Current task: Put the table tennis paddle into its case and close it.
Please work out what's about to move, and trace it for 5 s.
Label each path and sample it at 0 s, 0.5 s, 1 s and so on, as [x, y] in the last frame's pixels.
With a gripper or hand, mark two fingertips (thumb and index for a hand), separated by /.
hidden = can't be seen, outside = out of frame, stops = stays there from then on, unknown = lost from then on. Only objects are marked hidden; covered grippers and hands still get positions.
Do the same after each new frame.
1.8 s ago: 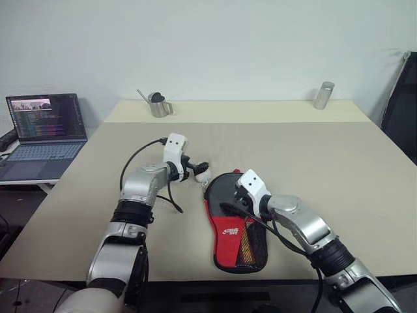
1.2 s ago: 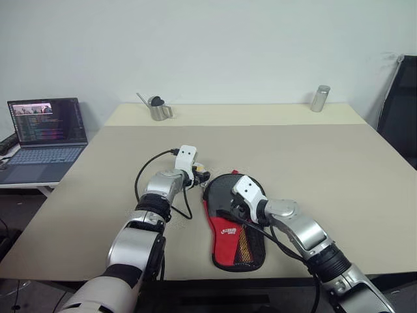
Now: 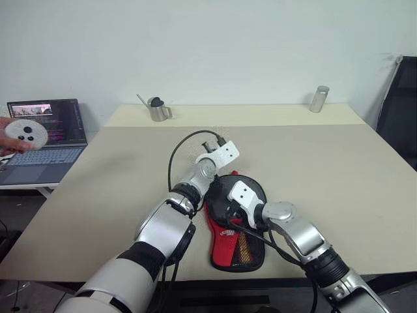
white plush keychain: [218, 163] [249, 163] [246, 173] [239, 170] [240, 170] [244, 167] [245, 167] [244, 167] [242, 167] hidden hidden
white VR controller: [23, 136] [49, 164] [31, 183] [1, 170] hidden hidden hidden hidden hidden [6, 184] [19, 190]
left gripper: [220, 166]/[223, 170] [248, 167]/[251, 171] [246, 174]/[250, 178] [240, 156]/[248, 181] [227, 142]/[236, 166] [215, 154]/[226, 177] [231, 182]/[241, 198] [239, 196]/[245, 203] [238, 198]/[243, 203] stops
right gripper: [216, 215]/[214, 218] [217, 217]/[214, 220] [216, 218]/[214, 222] [216, 219]/[213, 222] [216, 220]/[213, 223] [235, 188]/[231, 202] [257, 151]/[253, 177] [250, 152]/[247, 177] [243, 156]/[241, 176] [241, 162]/[241, 172] [252, 164]/[251, 173]
human hand on the left: [33, 147]/[20, 120] [49, 183]/[69, 155] [26, 202]/[61, 171] [0, 181]/[20, 155] outside outside outside [2, 184]/[13, 165] [2, 187]/[12, 177] [5, 193]/[17, 190] [15, 194]/[33, 197]

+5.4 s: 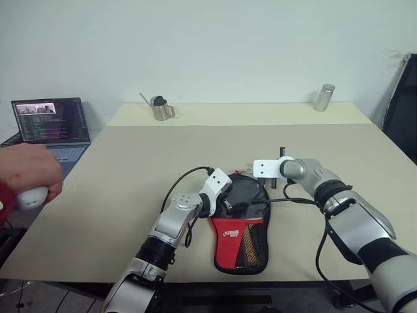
red and black paddle case: [240, 222] [246, 223] [247, 223] [247, 224] [247, 224] [248, 224] [249, 225] [250, 228] [250, 231] [250, 232] [247, 229]
white plush keychain: [262, 168] [280, 174] [285, 179] [289, 182] [297, 184] [306, 186] [312, 225] [304, 258] [301, 275] [297, 301] [292, 286]
white VR controller: [30, 195] [10, 238] [2, 249] [1, 248] hidden hidden hidden hidden hidden hidden hidden
left gripper: [243, 200]/[248, 205] [244, 196]/[248, 201] [256, 192]/[263, 200] [264, 197]/[271, 204] [264, 199]/[269, 205] [263, 202]/[267, 206] [262, 199]/[266, 203] [262, 201]/[266, 205] [263, 205]/[267, 209] [263, 206]/[267, 210] [258, 201]/[262, 205]
right gripper: [260, 166]/[260, 173] [280, 170]/[280, 178] [285, 175]/[285, 183] [289, 178]/[289, 186] [297, 180]/[298, 188] [305, 183]/[307, 190] [311, 219]/[314, 227] [304, 252]/[309, 260] [301, 269]/[306, 276] [298, 292]/[303, 300] [290, 271]/[296, 280]
human hand on the left: [23, 196]/[46, 202] [7, 233]/[19, 248] [1, 243]/[8, 261] [0, 249]/[8, 261] [1, 263]/[20, 259] [2, 277]/[31, 257] outside outside outside outside outside

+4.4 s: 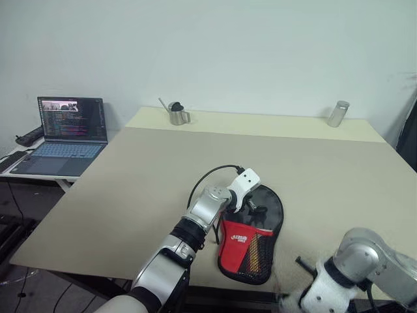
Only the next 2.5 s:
red and black paddle case: [251, 233] [248, 230] [244, 226] [244, 225] [247, 225] [247, 223]
white plush keychain: [298, 304] [293, 289] [289, 273] [287, 268] [290, 272] [291, 272]
left gripper: [264, 207]/[268, 211] [259, 202]/[263, 206] [254, 198]/[258, 202] [248, 192]/[252, 197] [221, 171]/[232, 187] [151, 161]/[159, 185]
right gripper: [300, 297]/[304, 305] [292, 276]/[298, 284] [284, 255]/[291, 264] [277, 229]/[294, 251] [284, 195]/[296, 224] [323, 178]/[330, 208]

